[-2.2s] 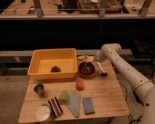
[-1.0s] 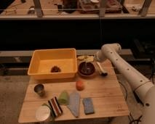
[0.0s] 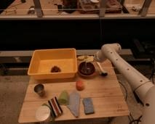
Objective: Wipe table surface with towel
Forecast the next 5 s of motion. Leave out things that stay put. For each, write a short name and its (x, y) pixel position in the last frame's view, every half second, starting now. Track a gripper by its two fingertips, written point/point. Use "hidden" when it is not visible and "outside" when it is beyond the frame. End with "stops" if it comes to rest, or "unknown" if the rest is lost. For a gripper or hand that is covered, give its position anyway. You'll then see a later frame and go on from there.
robot's right gripper: (99, 62)/(87, 62) (99, 63)/(86, 65) (100, 72)/(86, 77) (99, 74)/(86, 80) (94, 80)/(80, 88) (87, 85)/(74, 95) (84, 89)/(74, 97) (83, 92)/(74, 99) (80, 95)/(71, 102) (80, 95)/(71, 102) (78, 97)/(73, 100)

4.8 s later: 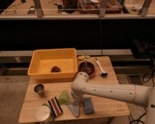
gray folded towel: (74, 104) (75, 104) (75, 104) (76, 104) (77, 104) (88, 101) (92, 98) (90, 96) (84, 98) (86, 102) (88, 101)
blue sponge: (88, 106) (88, 106) (88, 106) (88, 106) (88, 106) (99, 107) (103, 107) (105, 107) stops
green plastic cup: (64, 98) (64, 98) (64, 98) (64, 98) (64, 98) (66, 99) (68, 99) (69, 99) stops
robot's right gripper: (79, 96)/(72, 101) (77, 98)/(75, 100) (77, 97)/(75, 99) (79, 98)/(77, 99) (81, 97)/(79, 99) (95, 96)/(92, 97) (102, 94)/(99, 94) (95, 90)/(93, 91) (88, 91)/(85, 92) (90, 96)/(87, 97) (97, 96)/(95, 96)

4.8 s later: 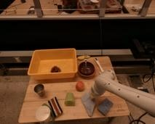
gray folded towel: (89, 103) (88, 99) (88, 95) (88, 95) (90, 101) (93, 105) (96, 98) (89, 95) (85, 102) (89, 108) (97, 104)
blue sponge: (105, 107) (105, 107) (105, 107) (105, 107) (105, 107) (105, 107) (107, 104) (107, 103) (107, 103) (107, 103) (111, 103)
green plastic cup: (70, 99) (68, 99) (67, 99) stops
robot's right gripper: (94, 96)/(91, 97) (100, 94)/(98, 94) (96, 86)/(94, 87) (90, 88)/(88, 89) (90, 97)/(87, 98) (97, 99)/(94, 100) (103, 91)/(100, 92) (95, 88)/(92, 89) (88, 94)/(85, 95) (93, 103)/(90, 104) (104, 99)/(101, 100)

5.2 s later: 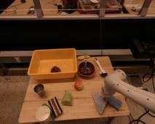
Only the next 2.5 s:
gray folded towel: (100, 102) (93, 94) (84, 99) (86, 108) (97, 106) (96, 97)
robot's right gripper: (105, 96)/(102, 96) (97, 88)/(94, 89) (88, 92)/(86, 93) (90, 100)/(88, 102) (102, 99)/(99, 100) (102, 91)/(99, 91)

